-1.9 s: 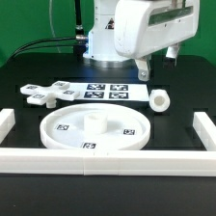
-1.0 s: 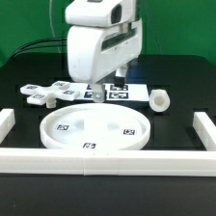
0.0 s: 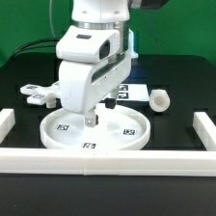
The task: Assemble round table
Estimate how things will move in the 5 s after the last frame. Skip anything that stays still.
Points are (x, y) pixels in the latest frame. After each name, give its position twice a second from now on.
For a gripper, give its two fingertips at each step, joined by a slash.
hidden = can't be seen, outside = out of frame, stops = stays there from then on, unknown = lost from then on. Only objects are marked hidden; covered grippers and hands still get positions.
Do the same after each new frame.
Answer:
white round tabletop: (95, 129) (95, 129) (95, 129) (107, 130) (128, 131) (139, 132) (144, 133) stops
gripper: (92, 124)/(108, 109) (86, 132)/(102, 116) (88, 131)/(99, 120) (89, 131)/(99, 121) (121, 135)/(129, 124) (141, 135)/(147, 123) (139, 137)/(148, 120) (139, 98)/(155, 86) (140, 92)/(158, 82) (135, 88)/(165, 82) (140, 89)/(175, 88)

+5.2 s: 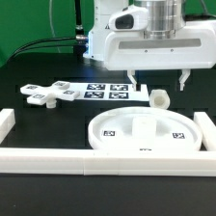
white cylindrical table leg: (160, 100) (160, 100) (160, 100) (160, 100) (160, 100) hidden hidden hidden hidden (163, 75) (158, 80)
gripper: (141, 89)/(176, 89) (142, 95)/(176, 94) (143, 96)/(176, 95) (144, 97)/(176, 97) (141, 99)/(172, 99) (143, 104)/(174, 104) (149, 105)/(169, 105) (150, 92)/(171, 90) (152, 90)/(173, 88) (150, 77)/(172, 73) (147, 83)/(170, 79)

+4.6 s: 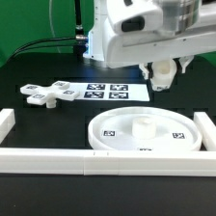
white cylindrical table leg: (163, 75) (157, 81) (151, 87) (147, 92) (147, 96) (147, 100) (146, 103) (144, 102) (141, 102) stops
gripper: (152, 77)/(175, 73) (144, 82)/(168, 78) (140, 79)/(165, 76) (136, 80)/(160, 78) (136, 83)/(159, 82) (136, 85)/(159, 84) (136, 91)/(159, 90) (129, 90)/(164, 88) (127, 78)/(164, 76) (119, 86)/(155, 84) (127, 89)/(163, 82)

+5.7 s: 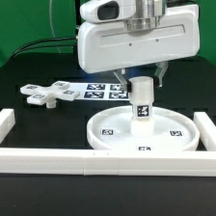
white cylindrical table leg: (142, 102) (144, 103) (145, 103) (146, 104) stops
gripper: (129, 91)/(153, 87) (130, 91)/(153, 87) (134, 89)/(156, 90) (137, 87)/(159, 91) (131, 89)/(167, 90) (128, 91)/(167, 86) (131, 93)/(163, 84) (138, 97)/(155, 86) (145, 99)/(150, 87) (146, 97)/(145, 89) (145, 97)/(145, 89)

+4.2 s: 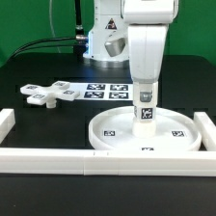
gripper: (146, 99)/(147, 87) (145, 97)/(145, 89) (143, 97)/(149, 89) (142, 96)/(156, 90) (134, 95)/(157, 92) (133, 94)/(157, 94) (137, 92)/(156, 96) (138, 92)/(154, 96) (130, 92)/(165, 95) (127, 95)/(165, 93) (133, 98)/(168, 91)

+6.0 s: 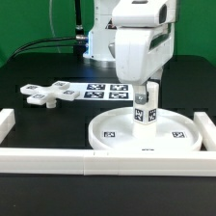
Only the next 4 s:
gripper: (144, 102)/(153, 90) (145, 100)/(147, 92) (144, 100)/(148, 92) (140, 99)/(155, 93) (134, 96)/(157, 94) (134, 94)/(157, 96) (138, 93)/(156, 97) (130, 93)/(165, 97) (131, 96)/(170, 94)

